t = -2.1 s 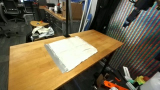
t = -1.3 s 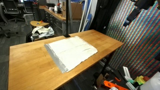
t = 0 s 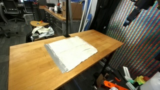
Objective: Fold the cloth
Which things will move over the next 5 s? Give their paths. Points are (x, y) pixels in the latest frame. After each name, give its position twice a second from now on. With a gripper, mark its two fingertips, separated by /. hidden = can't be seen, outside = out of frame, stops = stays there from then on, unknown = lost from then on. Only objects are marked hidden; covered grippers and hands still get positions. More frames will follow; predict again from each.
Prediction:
gripper: (127, 25)/(124, 26) (127, 25)/(124, 26) (122, 29)/(119, 31) (114, 34)/(109, 36) (106, 37)/(101, 38) (102, 39)/(96, 40) (101, 43)/(95, 43) (98, 46)/(93, 45) (95, 47)/(90, 46) (95, 48)/(89, 47) (94, 48)/(89, 48)

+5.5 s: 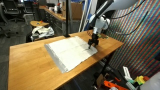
white cloth: (71, 51) (71, 51) (71, 51) (71, 51) (71, 52) (70, 52) (69, 52) (69, 53) (68, 53) stops
gripper: (94, 49)/(90, 49) (93, 49)/(92, 49) (93, 48)/(92, 48) (92, 47)/(92, 47) (90, 47)/(90, 47) (86, 47)/(86, 47) (84, 48)/(84, 48) (82, 49)/(82, 49) (79, 49)/(78, 50) (77, 52)/(76, 52) (75, 53)/(74, 54)

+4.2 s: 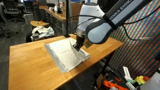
gripper: (78, 50)/(78, 51) (76, 52)/(75, 53) (74, 54)/(73, 55) (75, 55)/(72, 57) (81, 55)/(74, 61) (81, 58)/(75, 64) (78, 60)/(75, 62) (76, 59)/(76, 59) (74, 58)/(74, 58) (74, 60)/(73, 61) (72, 60)/(72, 60)

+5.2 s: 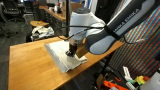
gripper: (72, 56)/(72, 57) (77, 54)/(77, 54) (82, 59)/(82, 59) (84, 58)/(84, 58) (83, 56)/(83, 56) (81, 50)/(80, 50) (78, 51)/(77, 51) (75, 56)/(75, 56) (71, 55)/(71, 55) (72, 55)/(72, 55) (74, 60)/(74, 60)

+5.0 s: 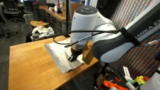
gripper: (74, 60)/(74, 60) (73, 64)/(73, 65) (72, 65)/(70, 67) (75, 58)/(69, 64) (84, 55)/(78, 61) (86, 58)/(79, 62) (86, 60)/(79, 64) (86, 61)/(79, 65) (86, 59)/(79, 61) (86, 58)/(80, 61) (85, 49)/(78, 50)

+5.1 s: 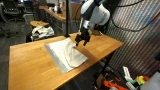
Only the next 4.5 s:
gripper: (84, 46)/(77, 46) (78, 40)/(70, 38) (77, 40)/(70, 38) (78, 43)/(72, 41) (76, 45)/(72, 44) (75, 46)/(74, 46) (75, 45)/(74, 45) (70, 42)/(69, 42) (64, 42)/(63, 41) (65, 42)/(64, 42)

